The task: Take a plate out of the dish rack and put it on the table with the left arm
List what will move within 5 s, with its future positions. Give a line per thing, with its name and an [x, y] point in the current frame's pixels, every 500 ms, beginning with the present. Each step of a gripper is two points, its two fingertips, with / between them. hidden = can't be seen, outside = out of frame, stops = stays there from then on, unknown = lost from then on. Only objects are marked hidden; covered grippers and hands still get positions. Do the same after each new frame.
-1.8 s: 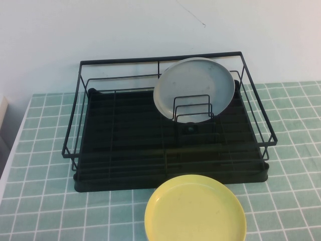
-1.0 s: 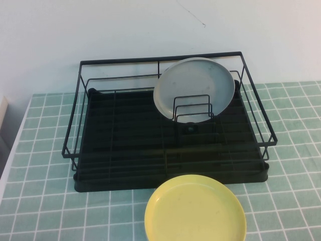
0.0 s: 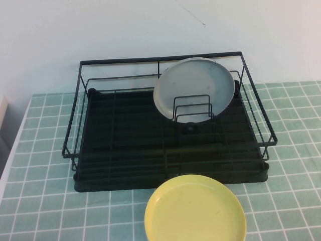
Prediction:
robot's left gripper: outside outside outside outside outside outside outside [16, 117]/[16, 117] [73, 68]/[73, 68] [121, 62]/[138, 76] [153, 76]/[169, 96]

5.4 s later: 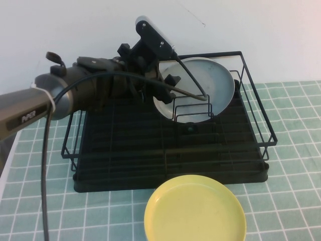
gray plate: [194, 90] [195, 89] [197, 73] [206, 29] [205, 46] [191, 149] [189, 191] [189, 204] [192, 213] [196, 217] [196, 217]
robot's left gripper: [161, 62]/[178, 79] [165, 74]/[170, 77] [166, 71]/[167, 72] outside [160, 8]/[162, 8] [135, 130]/[136, 131] [141, 195]/[142, 195] [142, 204]/[143, 204] [139, 208]/[151, 207] [124, 152]/[137, 154] [49, 131]/[51, 132]

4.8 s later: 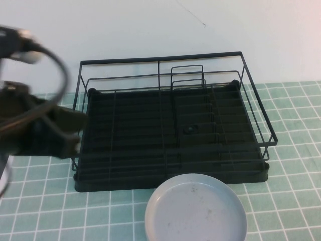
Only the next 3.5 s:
robot's left gripper: [84, 119]/[88, 120] [18, 180]/[20, 181] [13, 175]/[16, 176] [16, 159]/[17, 160] outside outside outside outside

